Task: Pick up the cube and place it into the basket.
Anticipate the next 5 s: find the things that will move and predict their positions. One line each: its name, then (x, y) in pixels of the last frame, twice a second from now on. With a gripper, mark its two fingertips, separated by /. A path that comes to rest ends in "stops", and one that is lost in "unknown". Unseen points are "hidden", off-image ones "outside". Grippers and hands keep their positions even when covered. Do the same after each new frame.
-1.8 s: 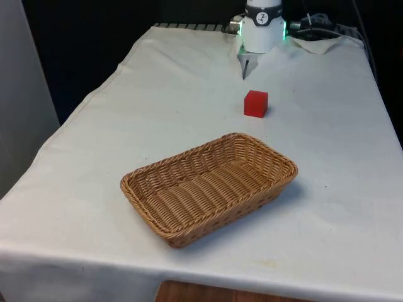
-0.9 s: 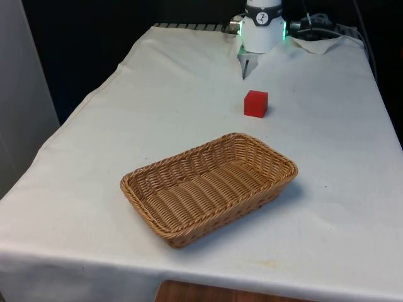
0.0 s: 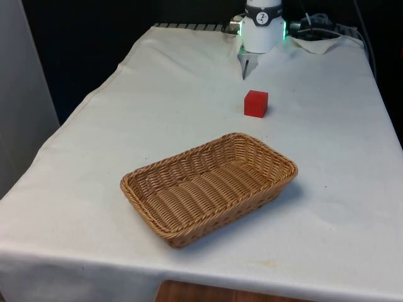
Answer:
black two-finger gripper: outside outside outside (227, 16)/(268, 20) (232, 28)/(272, 30) (239, 43)/(278, 45) (245, 59)/(284, 63) (244, 80)/(282, 84) (241, 91)/(278, 97) (234, 99)/(269, 105) (234, 105)/(269, 111)

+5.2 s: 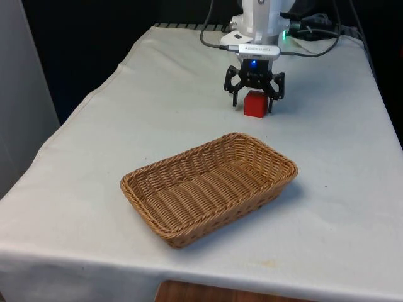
red cube: (256, 104) (253, 104) (253, 103) (255, 84) (256, 64) (256, 55) (256, 60) (257, 68) (256, 75) (254, 89) (249, 112)
black two-finger gripper: (234, 106)/(269, 112) (241, 111)/(263, 115) (241, 109)/(264, 113) (244, 91)/(266, 94) (244, 72)/(269, 74) (244, 64)/(268, 65) (243, 69)/(269, 71) (243, 78)/(269, 81) (241, 85)/(269, 88) (239, 100)/(269, 103) (233, 122)/(264, 126)

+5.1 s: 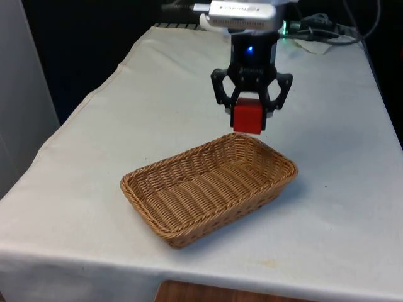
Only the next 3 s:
red cube: (248, 116) (234, 147) (223, 171) (221, 183) stops
black two-finger gripper: (232, 126)/(263, 130) (218, 158)/(249, 162) (206, 174)/(242, 178) (200, 166)/(245, 170) (198, 147)/(246, 151) (195, 128)/(248, 131) (194, 116)/(249, 120)

